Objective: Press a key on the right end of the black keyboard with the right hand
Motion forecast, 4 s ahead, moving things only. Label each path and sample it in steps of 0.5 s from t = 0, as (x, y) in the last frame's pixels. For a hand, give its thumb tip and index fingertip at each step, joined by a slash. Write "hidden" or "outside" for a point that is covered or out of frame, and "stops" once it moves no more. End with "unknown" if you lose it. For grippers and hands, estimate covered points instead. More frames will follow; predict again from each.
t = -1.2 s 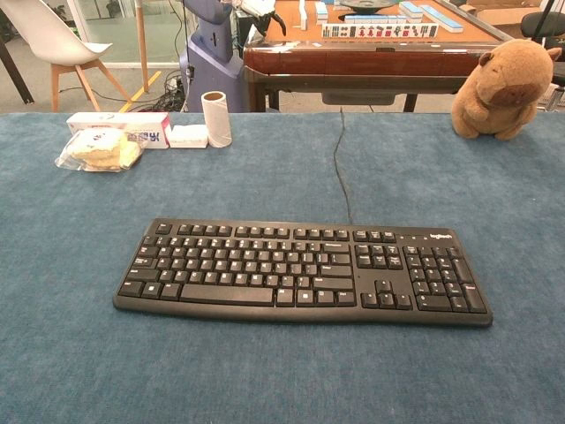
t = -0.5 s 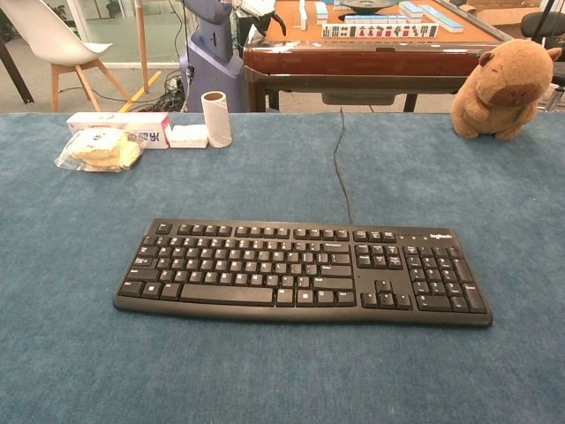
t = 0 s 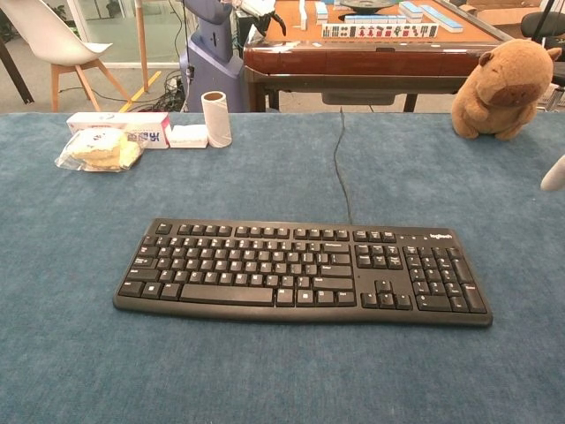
five-fingered robot hand: (563, 201)/(545, 187) (529, 262)/(490, 260) (503, 275)/(466, 283) (482, 277)/(449, 294) (466, 280)/(436, 299) (470, 273)/(440, 293) (493, 230)/(454, 251) outside outside

